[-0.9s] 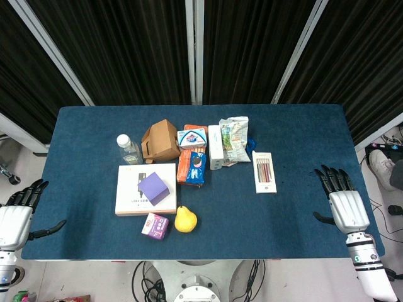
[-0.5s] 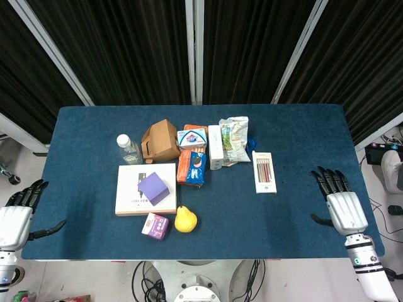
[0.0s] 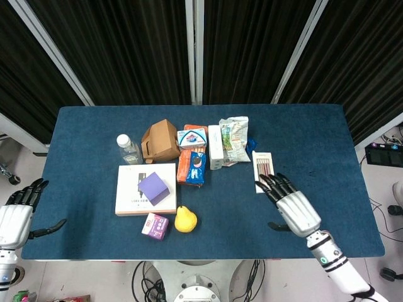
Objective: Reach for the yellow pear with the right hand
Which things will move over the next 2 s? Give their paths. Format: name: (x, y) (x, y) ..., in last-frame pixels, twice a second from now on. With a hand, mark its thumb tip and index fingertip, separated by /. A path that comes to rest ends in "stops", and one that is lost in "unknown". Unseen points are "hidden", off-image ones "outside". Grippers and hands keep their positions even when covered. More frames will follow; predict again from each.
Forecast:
left robot hand: (66, 220)/(48, 181) (62, 222)/(42, 184) (55, 224)/(34, 187) (50, 225)/(30, 188) (49, 225)/(28, 189)
right robot hand: (268, 224)/(256, 182) (212, 237)/(184, 204) (202, 237)/(174, 207) (194, 232)/(172, 209) (190, 226)/(174, 210)

